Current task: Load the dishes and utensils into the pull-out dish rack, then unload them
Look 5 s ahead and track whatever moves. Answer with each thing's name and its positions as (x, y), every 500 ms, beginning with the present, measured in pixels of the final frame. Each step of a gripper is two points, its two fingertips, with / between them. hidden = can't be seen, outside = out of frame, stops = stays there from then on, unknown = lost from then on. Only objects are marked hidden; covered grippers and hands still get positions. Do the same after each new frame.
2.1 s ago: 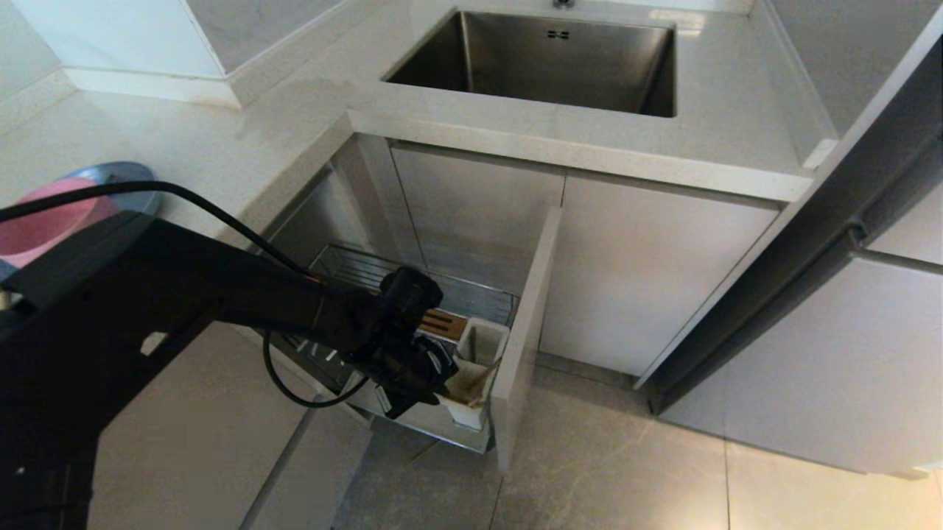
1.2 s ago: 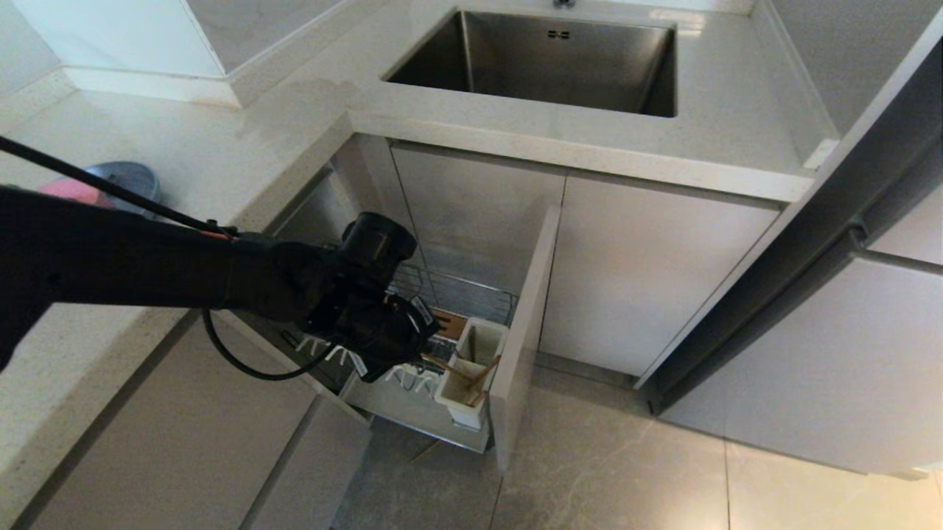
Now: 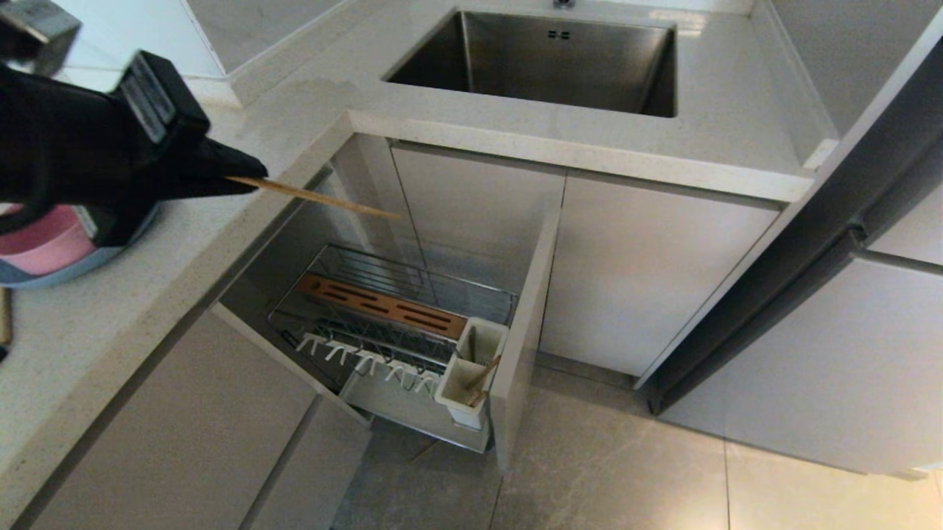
wooden chopstick: (312, 197) (81, 74) hidden hidden hidden hidden hidden hidden hidden hidden (2, 305)
robot's left gripper: (251, 174)/(257, 167) outside outside outside outside outside outside outside outside outside outside

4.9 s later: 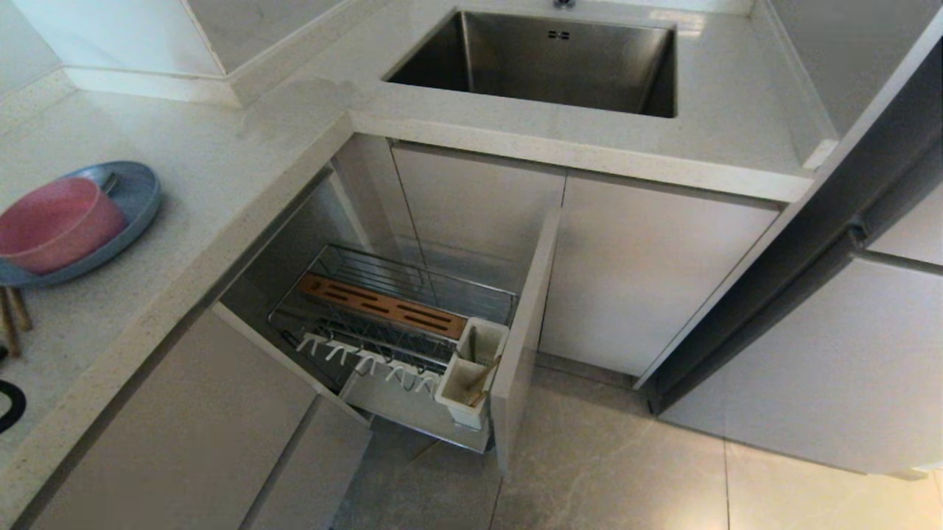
robot's left gripper: outside outside outside outside outside (167, 55)/(168, 53) (348, 179)/(350, 178) (421, 232)/(422, 231) (475, 252)/(476, 251) (518, 275)/(520, 275) (546, 313)/(548, 313)

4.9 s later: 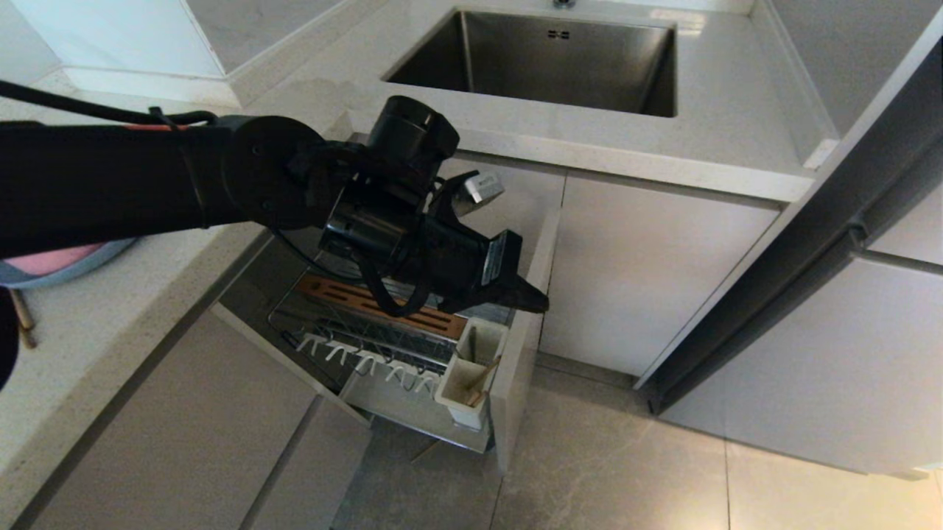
pull-out dish rack drawer: (415, 340) (415, 340) (415, 340) (409, 338) (395, 334) (379, 329) (357, 322) (334, 314) (311, 305) (288, 296) (277, 292)
robot's left gripper: (542, 301)/(544, 301) (554, 336)/(555, 335) (549, 345)/(550, 345) (537, 336)/(538, 336) (511, 318)/(513, 318) (484, 300)/(486, 300) (446, 278)/(447, 279) (398, 254)/(399, 255) (351, 236)/(353, 237) (328, 232)/(330, 233) (358, 235)/(359, 235)

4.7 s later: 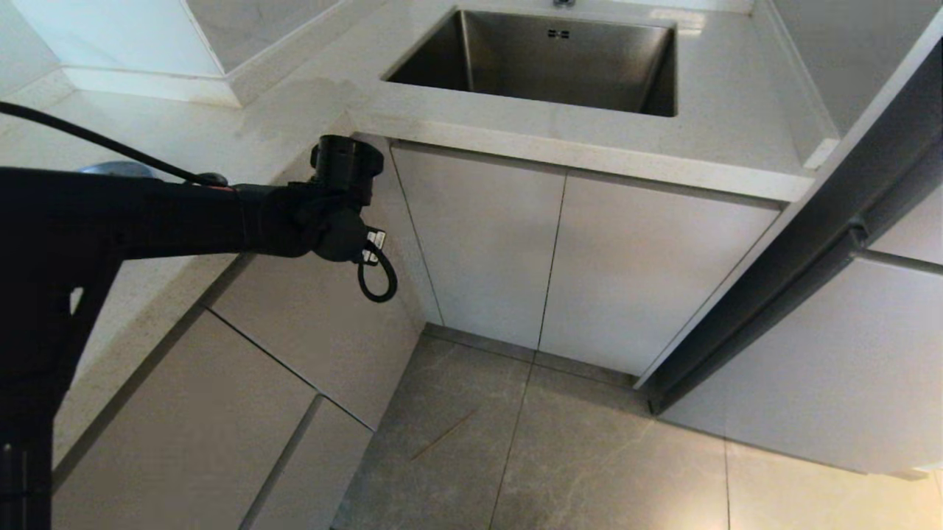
robot's left gripper: (341, 235)/(343, 235) (367, 231)/(368, 231) (378, 191)/(380, 192) (216, 124)/(219, 124) outside outside outside outside outside stops

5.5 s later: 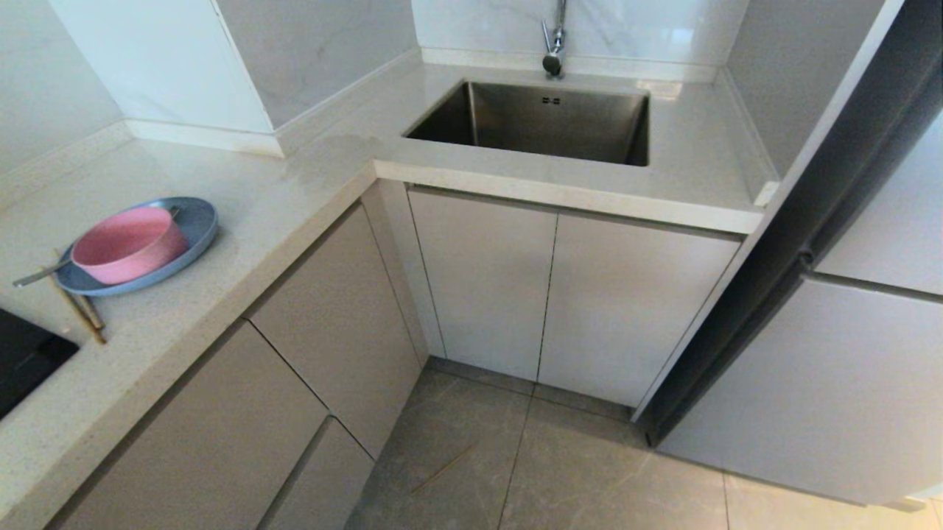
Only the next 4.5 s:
wooden chopstick: (75, 305) (118, 315) (154, 324) (181, 334) stops
wooden chopstick: (78, 289) (119, 300) (154, 312) (181, 325) stops
pull-out dish rack drawer: (301, 321) (313, 345) (325, 367) (333, 386) stops

